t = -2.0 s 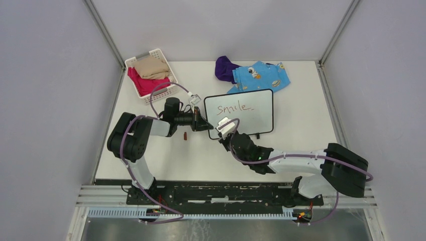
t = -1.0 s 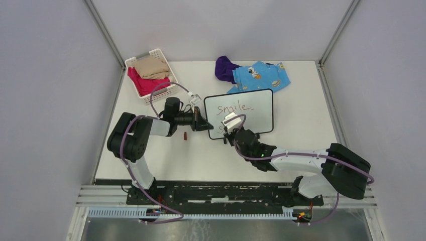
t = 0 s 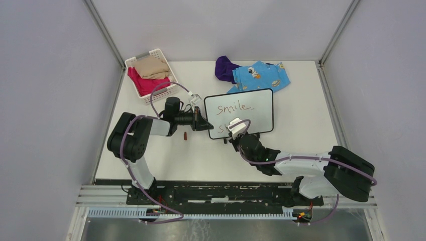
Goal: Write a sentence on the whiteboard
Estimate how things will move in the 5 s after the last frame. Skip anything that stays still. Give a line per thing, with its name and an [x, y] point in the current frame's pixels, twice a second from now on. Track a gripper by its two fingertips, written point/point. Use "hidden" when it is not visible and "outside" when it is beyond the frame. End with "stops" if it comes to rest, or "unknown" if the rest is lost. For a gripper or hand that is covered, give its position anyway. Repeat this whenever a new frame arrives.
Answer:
white marker pen: [230, 134] [232, 132] [227, 131] [229, 130] [234, 130] [237, 130] [237, 131] [235, 132] [238, 133] stops

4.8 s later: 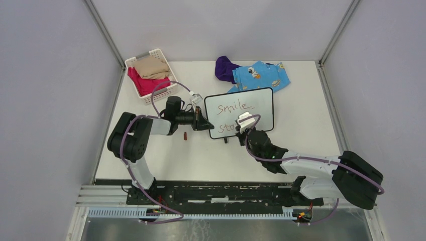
white marker pen: [238, 128] [239, 131] [241, 132] [241, 128] [242, 128] [244, 130] [245, 125] [245, 126] [243, 131] [240, 136] [246, 130]
robot's right gripper: [237, 127]/[239, 126] [238, 130]/[240, 129] [240, 130]/[242, 129] [239, 126]/[241, 125] [240, 126]/[242, 125] [243, 129]/[244, 128] [244, 122]/[246, 122] [244, 124]/[246, 123] [244, 131]/[246, 130] [238, 136]/[240, 135] [247, 125]/[249, 124]

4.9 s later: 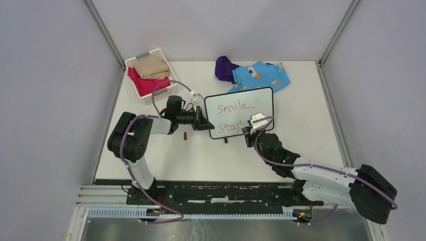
white marker pen: [245, 130] [252, 125] [251, 123] [251, 123] [253, 127] [255, 131] [255, 127] stops
robot's right gripper: [243, 128]/[245, 127] [251, 124]/[253, 123] [250, 121]/[252, 120] [250, 120]/[252, 119] [252, 126]/[254, 125] [254, 131]/[256, 130] [255, 126]/[257, 125] [254, 122]/[256, 121] [254, 123]/[256, 123] stops

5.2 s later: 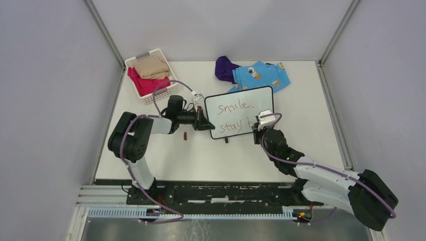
robot's right gripper: [253, 126]/[255, 125] [256, 126]/[258, 125] [256, 125]/[258, 124] [257, 124]/[258, 124] [258, 127]/[260, 127] [258, 123]/[260, 122] [259, 123]/[260, 122] [260, 127]/[262, 127] [258, 123]/[260, 123] [260, 121]/[262, 121] [262, 123]/[264, 123]

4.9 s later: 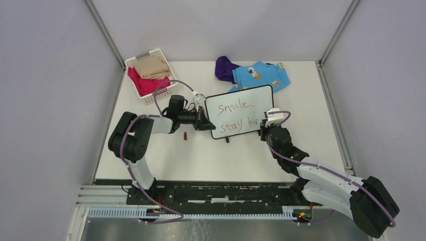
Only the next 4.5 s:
robot's right gripper: [262, 123]/[264, 122] [263, 125]/[264, 125] [263, 125]/[264, 125] [262, 119]/[264, 118] [267, 116]/[269, 116] [267, 115]/[269, 115] [266, 116]/[268, 115] [266, 117]/[268, 117] [268, 123]/[270, 123] [267, 122]/[269, 122]

